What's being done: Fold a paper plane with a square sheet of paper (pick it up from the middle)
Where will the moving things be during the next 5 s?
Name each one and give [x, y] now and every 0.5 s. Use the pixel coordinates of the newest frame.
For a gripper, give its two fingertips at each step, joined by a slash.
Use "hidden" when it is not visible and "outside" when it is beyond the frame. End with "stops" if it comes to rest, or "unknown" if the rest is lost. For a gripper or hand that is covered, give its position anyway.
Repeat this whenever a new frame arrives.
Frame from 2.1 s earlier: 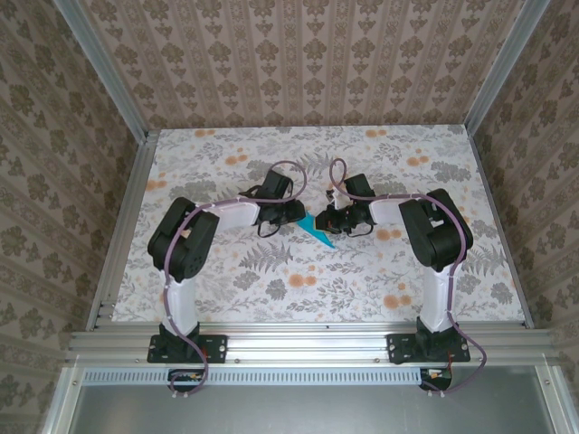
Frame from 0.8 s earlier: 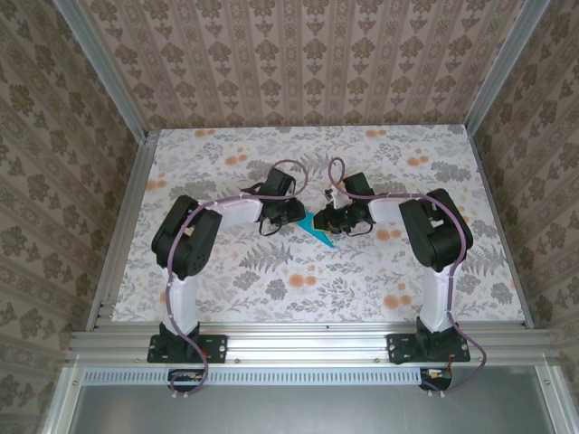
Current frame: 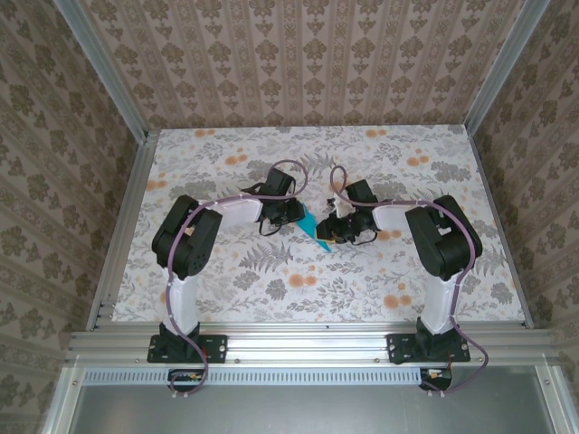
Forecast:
robot's left gripper: [293, 217]/[299, 216] [293, 218]/[299, 216] [293, 218]/[299, 216] [294, 218]/[299, 216] [293, 218]/[299, 216] [293, 218]/[299, 216] [293, 218]/[300, 216] [303, 219]/[311, 217] [315, 229]/[322, 227] [313, 231]/[320, 230] [313, 232]/[318, 231]
robot's right gripper: [314, 238]/[318, 239] [316, 244]/[318, 245] [318, 242]/[321, 243] [319, 247]/[323, 246] stops

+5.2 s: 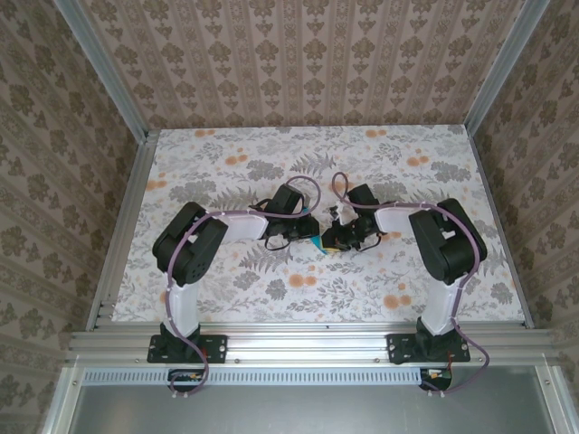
robot's left gripper: [313, 233]/[317, 232] [313, 233]/[314, 233] [313, 233]/[314, 232] [312, 232]/[314, 232] [312, 233]/[314, 232] [313, 234]/[314, 233] [313, 234]/[314, 233] [308, 230]/[313, 228] [298, 212]/[303, 211] [292, 205]/[298, 204] [312, 232]/[317, 232]
robot's right gripper: [321, 247]/[323, 248] [320, 241]/[322, 242] [315, 246]/[316, 246] [316, 249]/[317, 249] [317, 251]/[318, 252] [326, 261]/[328, 261] [316, 246]/[318, 246] [317, 249]/[318, 250] [318, 254]/[319, 255] stops

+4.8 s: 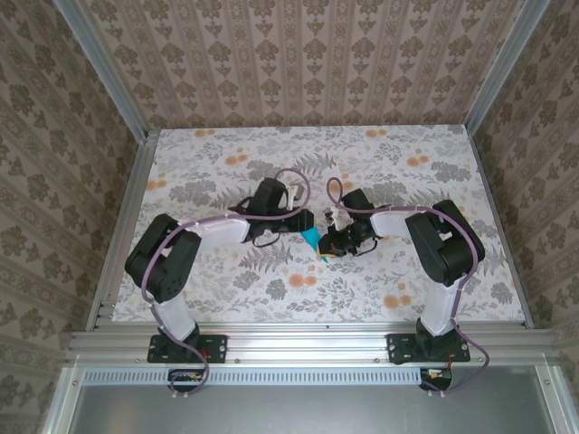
robot's left gripper: [308, 221]/[313, 221] [312, 234]/[316, 234] [304, 225]/[307, 225] [294, 214]/[297, 214] [270, 200]/[276, 198] [270, 215]/[292, 212] [299, 226]/[322, 225] [304, 231]/[314, 231] [309, 223]/[309, 223] [303, 225]/[304, 225] [298, 231]/[298, 231]
robot's right gripper: [318, 255]/[319, 255] [318, 255]/[319, 255] [319, 256]/[319, 256] [319, 257]/[320, 257] [320, 256]/[325, 257] [340, 209]/[359, 213] [362, 213]/[387, 225] [364, 211]/[388, 224] [359, 214]/[380, 226] [347, 221]/[365, 231] [318, 231]/[330, 234]

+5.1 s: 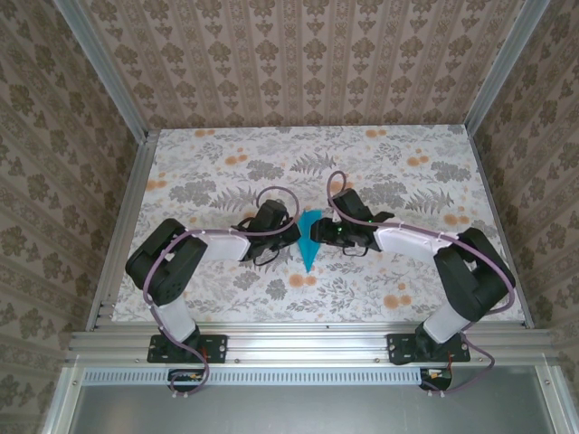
robot's left gripper: [296, 232]/[297, 232] [294, 235]/[294, 235] [294, 235]/[295, 235] [294, 235]/[295, 235] [294, 234]/[295, 234] [294, 234]/[296, 233] [294, 233]/[295, 233] [291, 234]/[298, 231] [259, 225]/[275, 216] [251, 232]/[269, 223] [250, 232]/[267, 223]
robot's right gripper: [313, 234]/[326, 237] [304, 243]/[319, 244] [305, 241]/[319, 242] [304, 247]/[316, 248] [303, 250]/[312, 250] [301, 252]/[314, 252] [298, 251]/[312, 252] [309, 249]/[312, 249] [319, 245]/[321, 245] stops

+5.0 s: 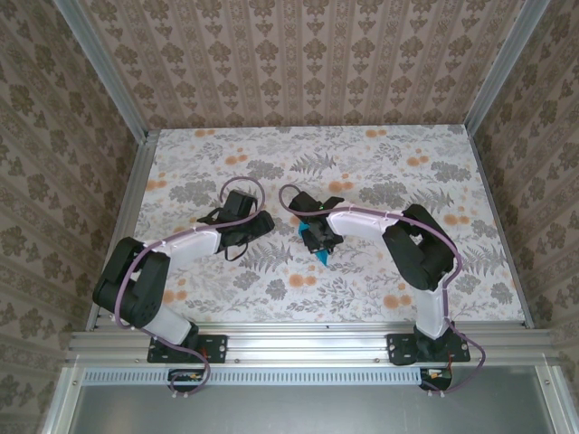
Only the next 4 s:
teal paper plane: [314, 235] [316, 218] [323, 202] [326, 195] stops
robot's left gripper: [250, 232]/[267, 223] [244, 235]/[262, 226] [219, 230]/[246, 219] [205, 228]/[234, 216] [177, 204]/[210, 192] [149, 219]/[183, 206] [154, 225]/[187, 217] [170, 211]/[202, 209] [173, 205]/[204, 204]
robot's right gripper: [318, 246]/[322, 245] [322, 229]/[323, 228] [331, 208]/[333, 207] [327, 208]/[334, 207] [336, 164]/[368, 163] [413, 192]/[446, 204] [414, 200]/[446, 211] [397, 198]/[428, 202] [390, 198]/[421, 200]

